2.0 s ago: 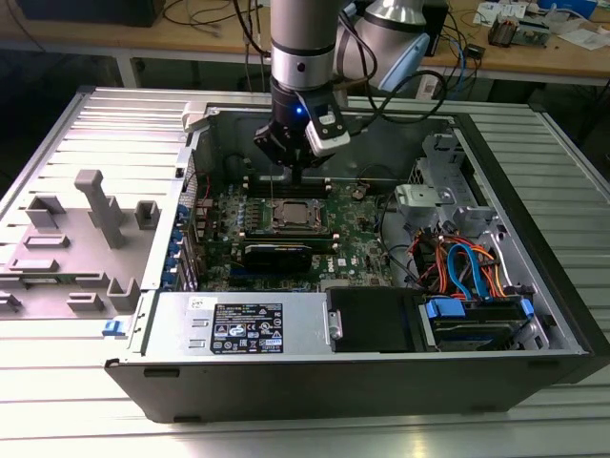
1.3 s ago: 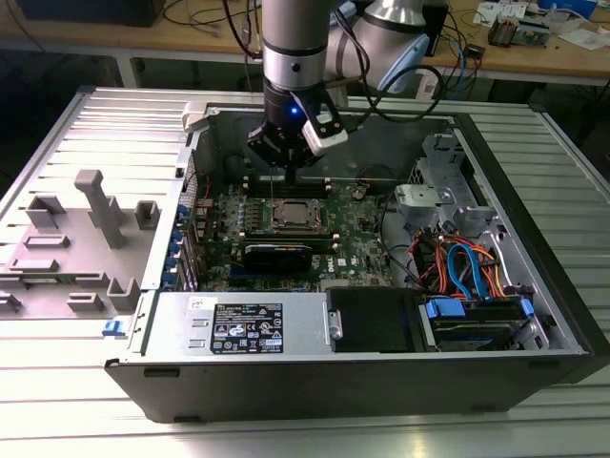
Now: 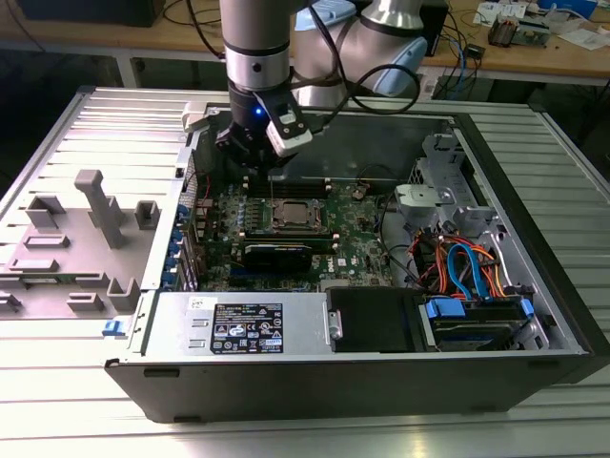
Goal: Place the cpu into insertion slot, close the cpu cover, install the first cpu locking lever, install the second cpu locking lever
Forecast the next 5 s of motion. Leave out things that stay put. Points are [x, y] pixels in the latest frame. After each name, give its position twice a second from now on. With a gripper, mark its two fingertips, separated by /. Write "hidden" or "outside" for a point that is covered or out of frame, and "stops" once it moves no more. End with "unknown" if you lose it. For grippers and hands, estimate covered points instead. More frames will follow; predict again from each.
metal CPU locking lever: [272, 185] [272, 185] [272, 185] [272, 185] [279, 187] [283, 188] stops
gripper: [265, 184]/[264, 184] [261, 184]/[261, 184] [261, 182]/[261, 182] [262, 179]/[261, 179] [262, 177]/[262, 177] [281, 181]/[281, 181] [281, 180]/[281, 180] [282, 180]/[281, 180] [284, 181]/[284, 181] stops

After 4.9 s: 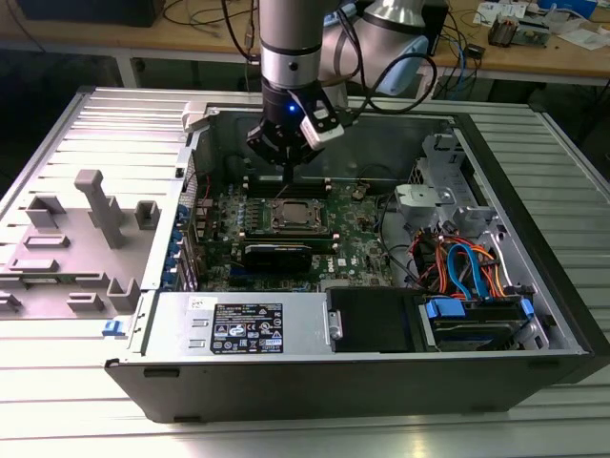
gripper: [288, 181]/[288, 181] [290, 182]/[290, 182] [292, 183]/[292, 183] [294, 185]/[293, 185] [296, 187]/[296, 187] [300, 189]/[299, 189] [301, 190]/[300, 190] [302, 191]/[301, 191] [296, 191]/[296, 191] [293, 191]/[293, 191] [291, 192]/[290, 192]

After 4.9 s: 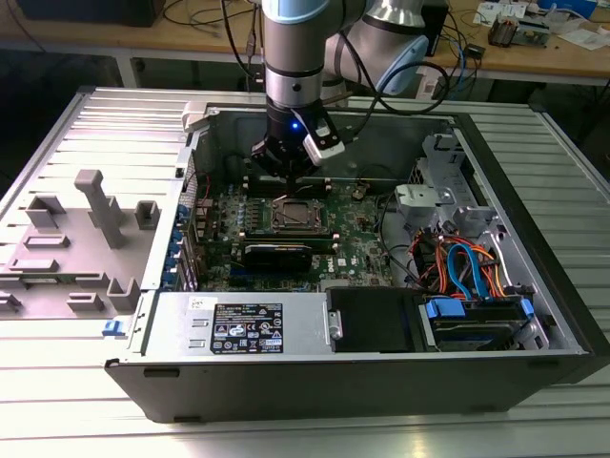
gripper: [291, 192]/[290, 192] [291, 192]/[290, 192] [293, 192]/[293, 192] [297, 191]/[296, 191] [298, 191]/[298, 192] [299, 192]/[299, 192] [302, 192]/[302, 192] stops

